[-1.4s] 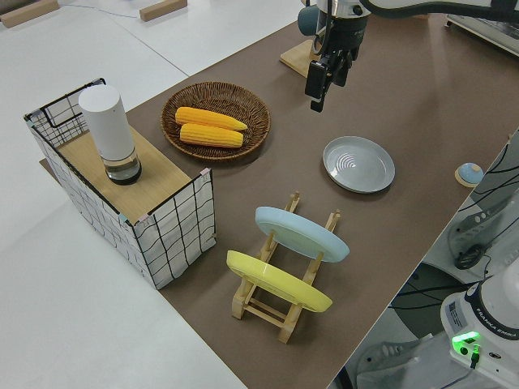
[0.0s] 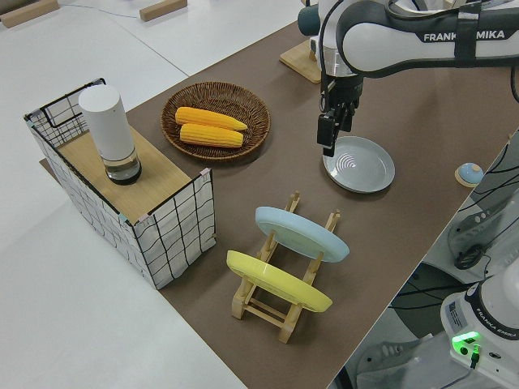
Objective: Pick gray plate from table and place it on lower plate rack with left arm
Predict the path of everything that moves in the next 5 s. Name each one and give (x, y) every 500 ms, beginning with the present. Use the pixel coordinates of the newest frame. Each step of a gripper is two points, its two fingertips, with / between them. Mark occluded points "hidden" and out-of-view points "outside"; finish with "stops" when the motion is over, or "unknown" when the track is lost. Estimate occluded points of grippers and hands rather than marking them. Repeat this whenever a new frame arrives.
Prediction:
gray plate: (358, 165) (358, 165) (358, 164) (358, 164) (358, 163) (355, 162) (348, 161) (341, 160) (333, 161) (325, 172) (318, 182)
black robot gripper: (328, 155)/(345, 130) (336, 171)/(351, 146) (339, 179)/(351, 158) (340, 183)/(347, 169) (340, 186)/(344, 179) (341, 184)/(342, 179) (336, 178)/(338, 173) (330, 170)/(332, 166) (324, 165)/(326, 161) (319, 168)/(321, 164) (313, 170)/(316, 166)

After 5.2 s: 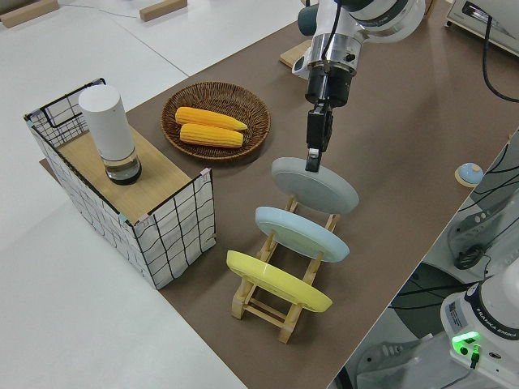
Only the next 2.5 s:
gray plate: (315, 186) (319, 190) (319, 193) (319, 196) stops
black robot gripper: (311, 171)/(314, 167) (319, 173)/(321, 169) (323, 160)/(328, 152) (325, 142)/(335, 129) (328, 124)/(341, 106) (328, 97)/(346, 75)

